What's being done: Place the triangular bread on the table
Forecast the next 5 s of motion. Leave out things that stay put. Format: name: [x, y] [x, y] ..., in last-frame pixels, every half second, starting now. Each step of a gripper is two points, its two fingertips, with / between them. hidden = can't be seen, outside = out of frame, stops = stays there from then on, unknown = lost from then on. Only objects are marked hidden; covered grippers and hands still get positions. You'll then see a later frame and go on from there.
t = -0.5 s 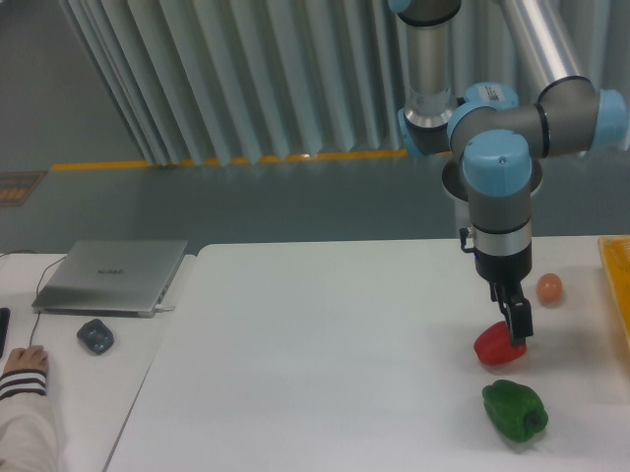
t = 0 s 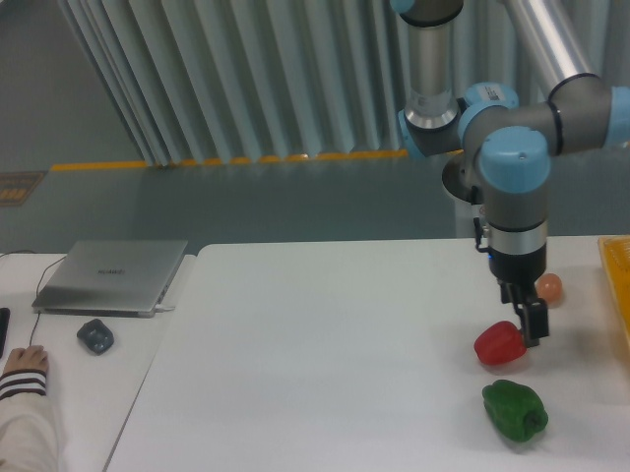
gripper: [530, 341]/[509, 302] [601, 337]/[574, 297] outside/[628, 278] outside outside outside outside outside outside outside outside

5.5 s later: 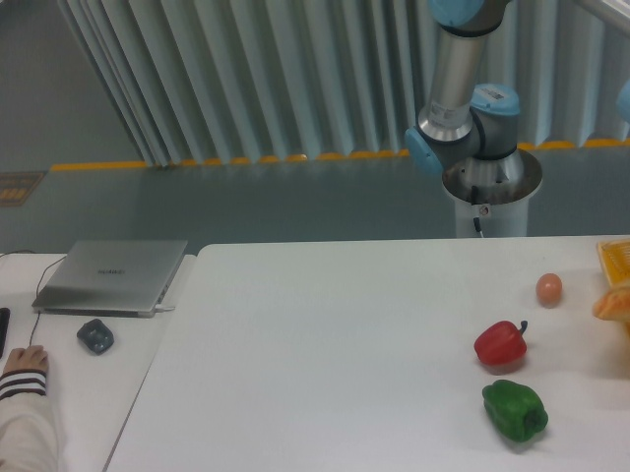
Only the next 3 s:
triangular bread: [628, 304] [563, 320] [498, 335] [448, 341] [435, 359] [432, 382] [432, 382]
gripper: outside [569, 310]/[562, 302] [509, 327]/[501, 319] [441, 332]/[434, 324] [437, 345]/[427, 335] [463, 355]/[426, 321] [508, 346]/[478, 311]

